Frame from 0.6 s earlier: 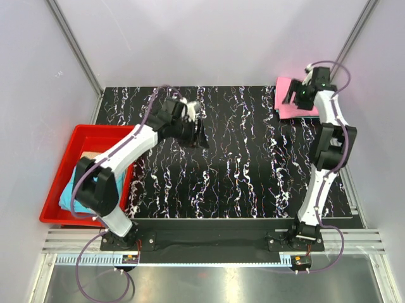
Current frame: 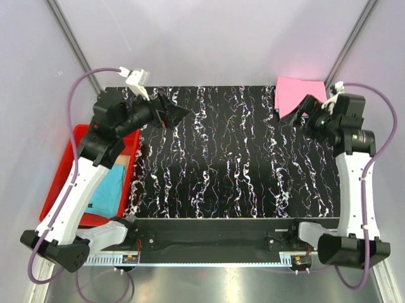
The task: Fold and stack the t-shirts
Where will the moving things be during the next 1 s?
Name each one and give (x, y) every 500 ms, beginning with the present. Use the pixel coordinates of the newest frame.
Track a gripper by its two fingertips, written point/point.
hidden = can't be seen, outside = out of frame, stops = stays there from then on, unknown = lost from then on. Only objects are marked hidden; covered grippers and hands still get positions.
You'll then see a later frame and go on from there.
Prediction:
robot's left gripper: (171, 105)/(189, 110) (173, 137)/(189, 141) (171, 137)/(187, 141)
robot's right gripper: (283, 119)/(300, 130) (279, 140)/(295, 149) (279, 140)/(296, 150)

